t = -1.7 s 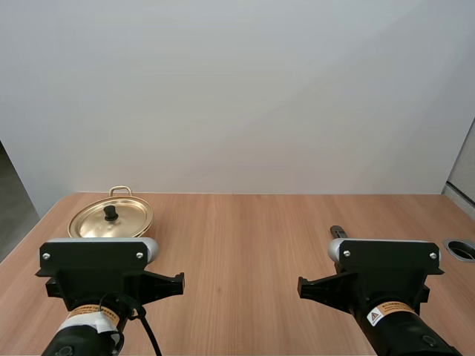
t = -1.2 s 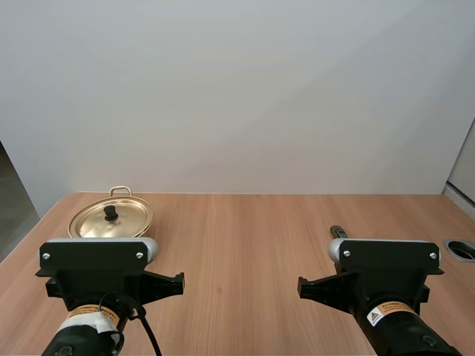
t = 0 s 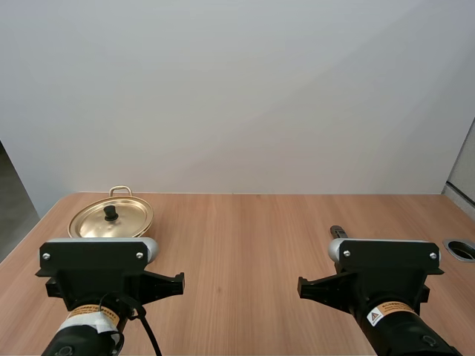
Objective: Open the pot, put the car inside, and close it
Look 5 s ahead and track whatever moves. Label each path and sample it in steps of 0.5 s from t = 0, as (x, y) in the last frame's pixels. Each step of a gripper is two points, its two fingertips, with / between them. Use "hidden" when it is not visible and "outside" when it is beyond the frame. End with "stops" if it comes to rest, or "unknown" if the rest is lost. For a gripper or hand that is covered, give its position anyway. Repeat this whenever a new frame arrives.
robot's left gripper: (138, 252)/(138, 252) (138, 252)/(138, 252) (138, 252)/(138, 252) (132, 228)/(132, 228) (98, 179)/(98, 179) (91, 167)/(91, 167) (98, 128)/(98, 128) (89, 138)/(119, 147) (88, 153)/(130, 166) (61, 168)/(104, 177) (91, 187)/(131, 188)
robot's right gripper: (343, 264)/(343, 264) (342, 263)/(342, 263) (341, 262)/(341, 262) (358, 224)/(358, 224) (355, 174)/(355, 174) (364, 131)/(364, 131) (360, 126)/(360, 126) (345, 180)/(385, 170) (340, 192)/(381, 185) (333, 195)/(373, 188) (335, 201)/(375, 195)

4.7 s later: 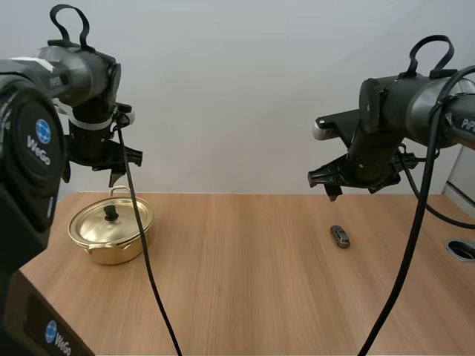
gold pot lid with black knob: (111, 220) (111, 220) (111, 220) (111, 220) (113, 210) (98, 159) (68, 97) (53, 63) (50, 64) (47, 60) (33, 44)
robot's left gripper: (74, 178)/(116, 182) (94, 193)/(133, 194) (99, 208)/(136, 208) (105, 212)/(138, 214) (114, 211)/(129, 211) (96, 144)/(111, 145) (61, 73)/(81, 77) (40, 30)/(64, 34) (39, 30)/(63, 34) (39, 30)/(63, 34) (13, 2)/(42, 7)
robot's right gripper: (333, 194)/(373, 188) (340, 202)/(380, 195) (350, 205)/(392, 197) (350, 205)/(392, 197) (350, 205)/(391, 197) (334, 186)/(373, 182) (327, 211)/(362, 206) (321, 222)/(352, 217) (333, 239)/(365, 238) (331, 249)/(351, 247) (335, 232)/(350, 231)

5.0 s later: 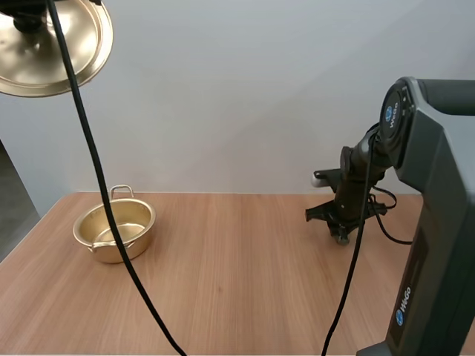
gold pot lid with black knob: (33, 44) (13, 60) (0, 70) (0, 70) (0, 70) (0, 71) (0, 72) (0, 72) (0, 72) (0, 70) (36, 120)
small dark toy car: (340, 234) (277, 203) (222, 188) (177, 195) (133, 202) (114, 211) (120, 218) (119, 224) (118, 234) stops
robot's left gripper: (13, 2)/(42, 7) outside outside outside outside outside outside outside outside outside outside
robot's right gripper: (335, 232)/(350, 231) (283, 190)/(297, 188) (193, 185)/(207, 180) (155, 193)/(168, 184) (129, 199)/(141, 190) (100, 210)/(111, 200) (111, 225)/(121, 215) (109, 221)/(120, 212) (103, 225)/(126, 204) (122, 172)/(123, 172) (220, 109)/(220, 109)

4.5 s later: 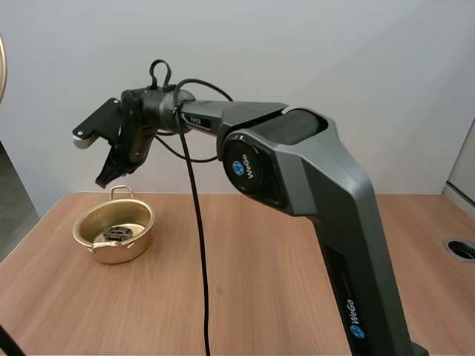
gold pot lid with black knob: (0, 70) (36, 120) (72, 167) (105, 199) (114, 209) (118, 219) (116, 219) (111, 220) stops
robot's left gripper: outside outside (75, 139)/(94, 143) (103, 183)/(118, 185) (114, 194)/(127, 196) (118, 210)/(131, 212) (115, 209)/(129, 211) (98, 195)/(132, 204) (83, 135)/(118, 145) (96, 121)/(97, 121) (86, 93)/(86, 93)
robot's right gripper: (122, 172)/(123, 172) (220, 109)/(220, 109) (310, 20)/(310, 20) outside outside outside outside outside outside outside outside

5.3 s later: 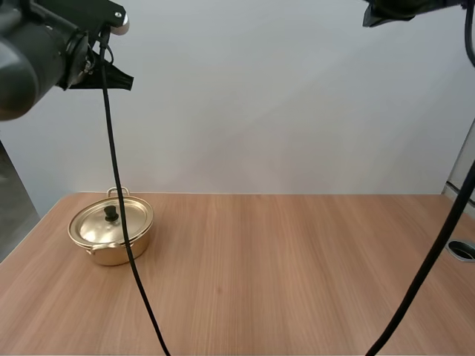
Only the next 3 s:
robot's left gripper: (81, 67)/(82, 67) (124, 114)/(124, 114) (127, 188)/(127, 188) (136, 227)/(136, 227) (144, 256)/(144, 256) stops
robot's right gripper: (373, 16)/(373, 16) (352, 64)/(352, 64) (350, 98)/(350, 98) (345, 194)/(345, 194) (351, 212)/(351, 212) (353, 216)/(353, 216) (334, 264)/(334, 264)

